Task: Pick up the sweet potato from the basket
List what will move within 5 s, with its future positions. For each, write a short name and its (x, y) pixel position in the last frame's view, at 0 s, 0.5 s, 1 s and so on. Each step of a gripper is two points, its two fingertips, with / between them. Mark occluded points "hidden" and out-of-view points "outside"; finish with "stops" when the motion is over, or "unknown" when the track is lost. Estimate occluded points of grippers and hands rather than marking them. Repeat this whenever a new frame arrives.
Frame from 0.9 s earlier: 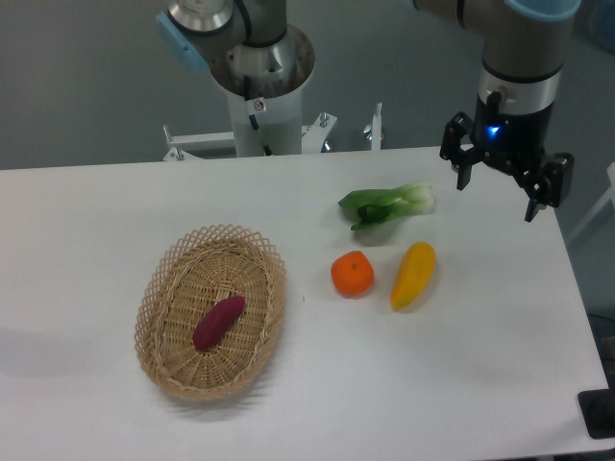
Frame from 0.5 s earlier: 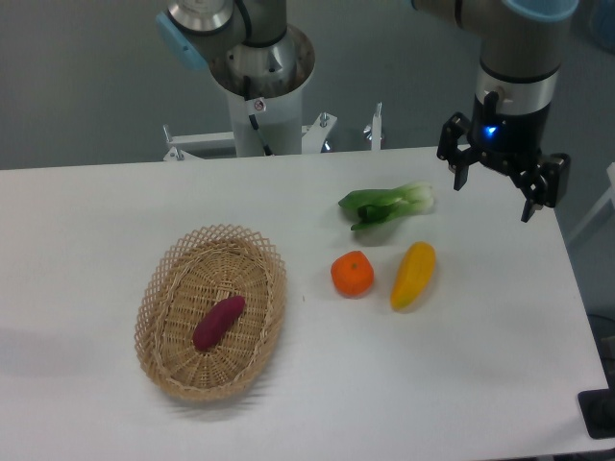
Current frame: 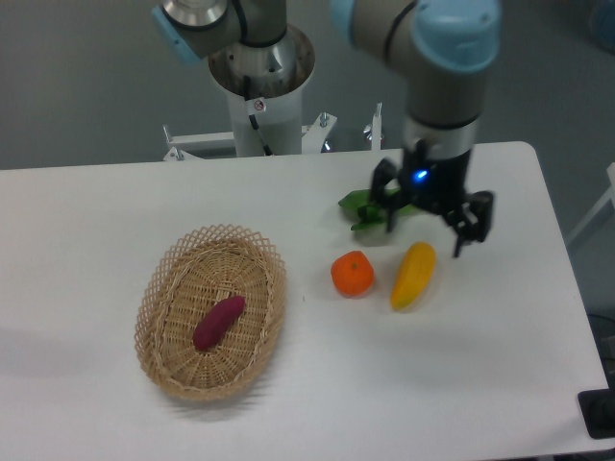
purple sweet potato: (219, 322) (219, 322) (219, 322) (219, 322) (219, 322) (219, 322) (219, 322) (218, 321) (250, 319) (356, 310) (452, 280)
gripper: (456, 251)/(395, 227) (359, 285)/(298, 275) (299, 314)/(245, 300) (255, 325)/(205, 306) (239, 328)/(192, 309) (235, 331)/(190, 311) (227, 330)/(199, 317) (220, 326)/(205, 319) (242, 323)/(227, 316) (376, 316)/(358, 309) (473, 282)/(455, 275)

